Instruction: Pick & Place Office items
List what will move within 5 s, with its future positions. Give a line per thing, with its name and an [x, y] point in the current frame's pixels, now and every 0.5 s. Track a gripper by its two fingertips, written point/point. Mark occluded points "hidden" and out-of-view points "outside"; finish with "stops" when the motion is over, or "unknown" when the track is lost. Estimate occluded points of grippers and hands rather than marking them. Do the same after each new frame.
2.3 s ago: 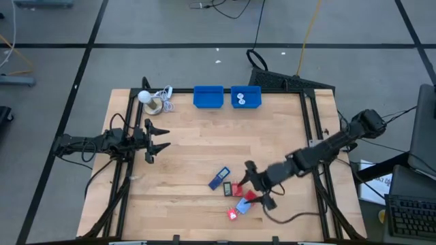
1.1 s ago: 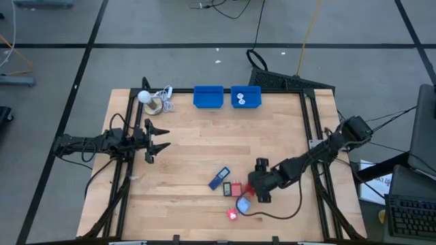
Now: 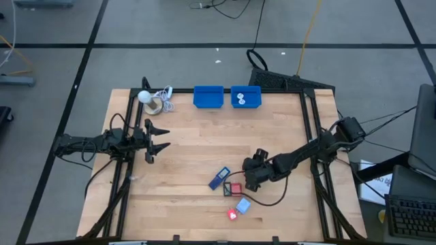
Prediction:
robot's right gripper: [244, 174]/[247, 163] [243, 169]/[247, 159] [241, 150]/[244, 142] [241, 107]/[246, 100] [251, 77]/[258, 72] [246, 86]/[252, 81] [242, 84]/[248, 79] [244, 91]/[248, 84] [243, 91]/[249, 83] [241, 89]/[247, 80] [228, 109]/[231, 98]

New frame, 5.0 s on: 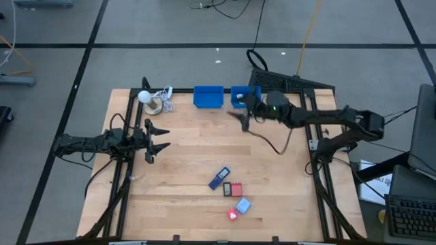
robot's right gripper: [228, 109]/[231, 98] [232, 168]/[228, 154] [240, 189]/[234, 175] [240, 190]/[234, 176] [240, 189]/[234, 176] [240, 190]/[234, 176] [243, 195]/[236, 182] [257, 216]/[247, 202] [263, 224]/[251, 210] [263, 224]/[252, 210] [258, 242]/[246, 228]

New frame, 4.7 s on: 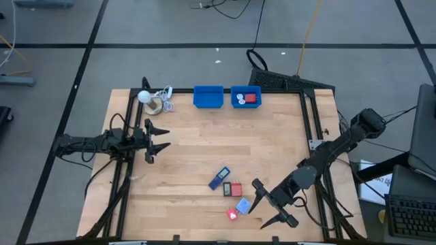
light red charger: [236, 189] [236, 189] [236, 188] [235, 181] [235, 180] [234, 180] [234, 179] [234, 179] [230, 169] [227, 161] [226, 160]
light blue charger: [243, 206] [243, 206] [242, 203] [241, 193] hidden [247, 192] [245, 191] [243, 189] [237, 180] [234, 173] [234, 172]
robot's right gripper: [262, 228]/[250, 214] [247, 239]/[239, 225] [240, 220]/[235, 208] [233, 194]/[232, 183] [235, 204]/[233, 190] [244, 235]/[235, 222] [249, 195]/[248, 180] [245, 193]/[245, 177] [242, 177]/[242, 163] [240, 158]/[241, 145] [228, 151]/[232, 139]

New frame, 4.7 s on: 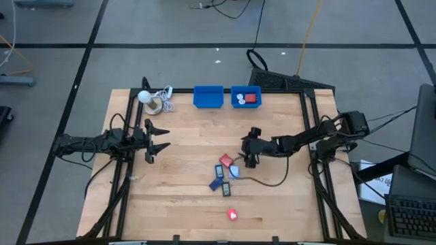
light red charger: [226, 161] [226, 160] [227, 157] [231, 148] [232, 145] [234, 144] [236, 143] [236, 143] [236, 143] [236, 137] [238, 127]
robot's right gripper: [237, 150]/[240, 137] [226, 159]/[229, 146] [229, 155]/[234, 142] [233, 141]/[241, 130] [226, 147]/[234, 138] [227, 147]/[235, 137] [230, 148]/[238, 138] [232, 148]/[241, 139] [234, 146]/[239, 140] [235, 144]/[238, 141] [237, 129]/[240, 125]

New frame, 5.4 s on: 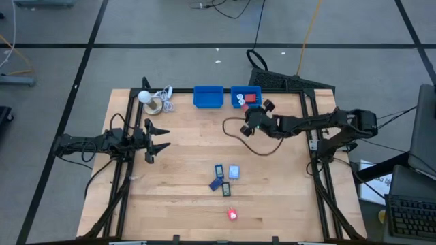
light red charger: [246, 109] [252, 91] [251, 91] [249, 91] [249, 91] [249, 92] stops
robot's right gripper: [246, 110]/[250, 107] [251, 94]/[255, 91] [250, 92]/[253, 90] [247, 94]/[250, 92] stops

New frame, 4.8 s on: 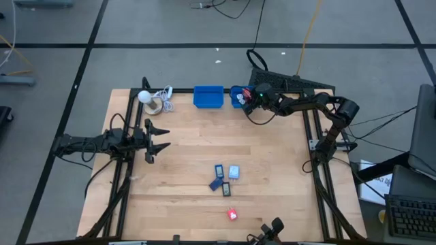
light blue charger: [234, 172] [234, 172] [234, 172] [234, 172] [234, 172] [234, 172] [238, 183] [239, 191] [238, 192] [237, 181] [236, 173]
robot's right gripper: [246, 95]/[250, 92] [248, 97]/[252, 93] [243, 96]/[247, 93] [228, 101]/[230, 97] [217, 151]/[215, 140] [231, 175]/[230, 162] [238, 187]/[236, 176] [243, 195]/[239, 186] [236, 191]/[230, 179] [235, 178]/[232, 166] [236, 154]/[240, 142]

